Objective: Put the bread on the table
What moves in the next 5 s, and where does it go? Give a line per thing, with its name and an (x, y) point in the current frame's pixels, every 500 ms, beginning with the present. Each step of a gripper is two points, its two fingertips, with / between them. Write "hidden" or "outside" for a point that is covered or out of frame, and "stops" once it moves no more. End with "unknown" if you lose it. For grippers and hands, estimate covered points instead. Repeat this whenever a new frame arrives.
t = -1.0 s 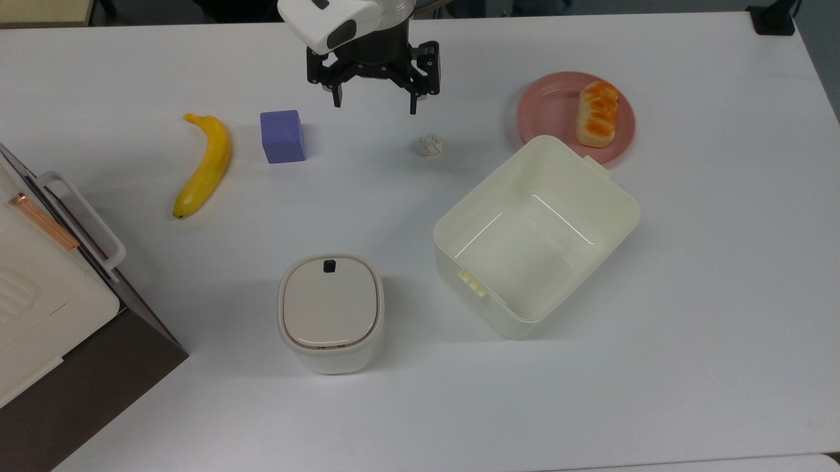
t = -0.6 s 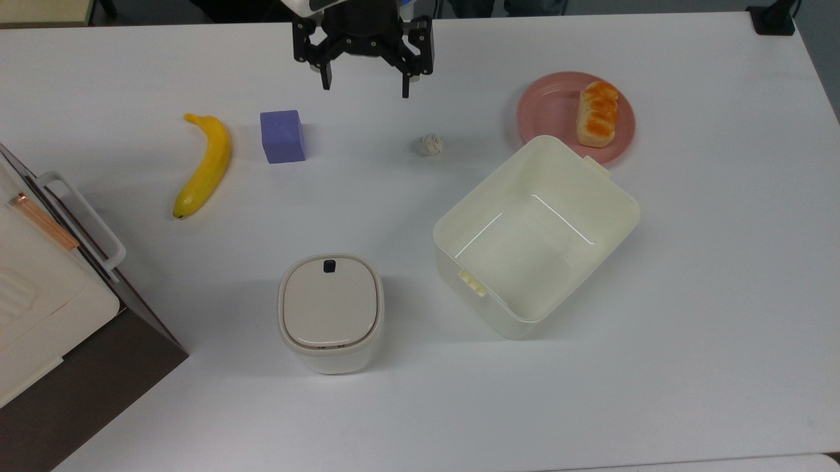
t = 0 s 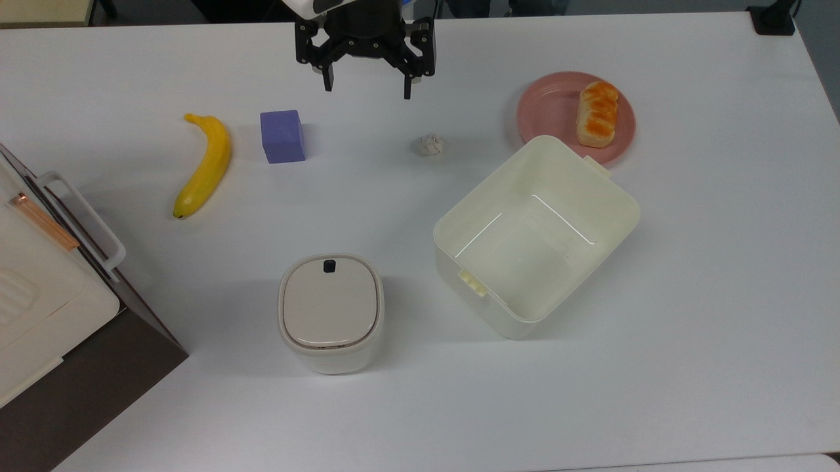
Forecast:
black two-finger gripper: (328, 90)/(407, 98) (325, 90)/(404, 100) (323, 90)/(401, 100) (322, 90)/(400, 100) (321, 91)/(400, 102) (337, 99)/(413, 107) (388, 102)/(462, 105) (478, 88)/(548, 84) (546, 85)/(610, 81) (568, 102)/(625, 100) (574, 119)/(617, 117)

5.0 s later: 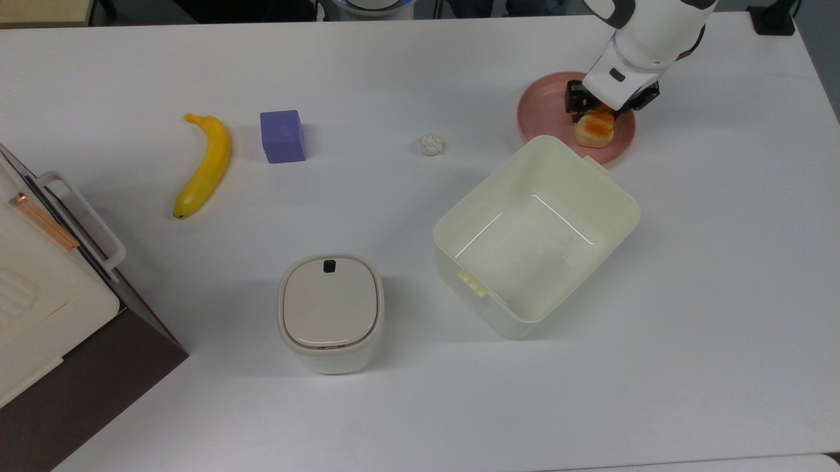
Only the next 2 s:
toasted bread roll: (597, 114) (566, 112) (471, 125) (356, 155) (315, 176)
black two-finger gripper: (575, 121)/(617, 118) (548, 115)/(585, 114) (451, 126)/(489, 126) (340, 149)/(387, 153) (312, 153)/(390, 160)

